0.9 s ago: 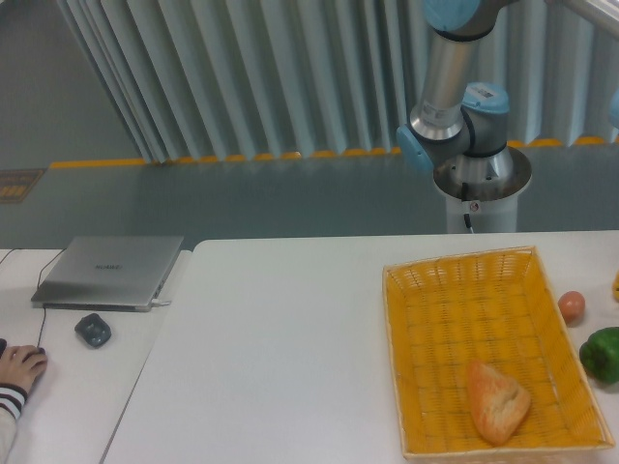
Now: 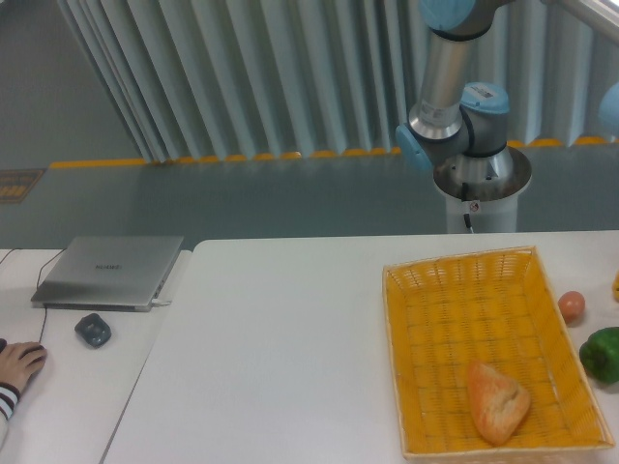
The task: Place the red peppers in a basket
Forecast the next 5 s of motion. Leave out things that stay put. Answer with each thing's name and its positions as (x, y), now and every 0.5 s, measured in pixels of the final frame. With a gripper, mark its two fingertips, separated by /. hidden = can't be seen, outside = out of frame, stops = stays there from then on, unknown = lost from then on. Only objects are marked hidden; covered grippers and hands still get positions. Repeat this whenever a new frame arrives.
red bell pepper: hidden hidden hidden hidden hidden hidden hidden hidden hidden (584, 305) (509, 304)
gripper: outside outside outside outside outside outside outside outside outside outside/(600, 298) (535, 309)/(513, 296)

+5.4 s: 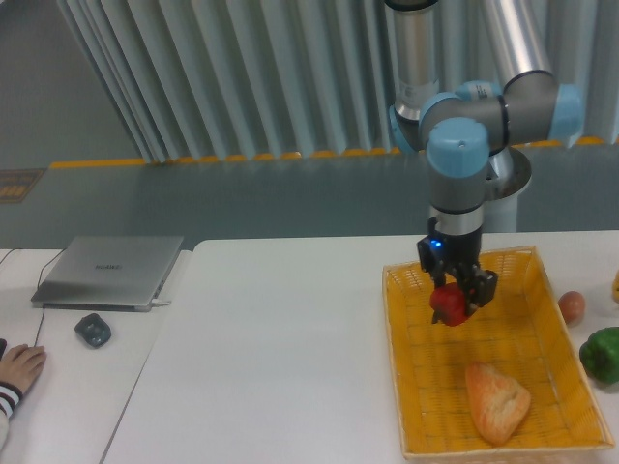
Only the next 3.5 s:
red bell pepper: (450, 304) (435, 319) (473, 339) stops
gripper: (468, 310)/(449, 298) (455, 326)/(430, 309) (469, 335)/(430, 310) (510, 315)/(466, 291) (600, 293)/(556, 261) outside outside outside

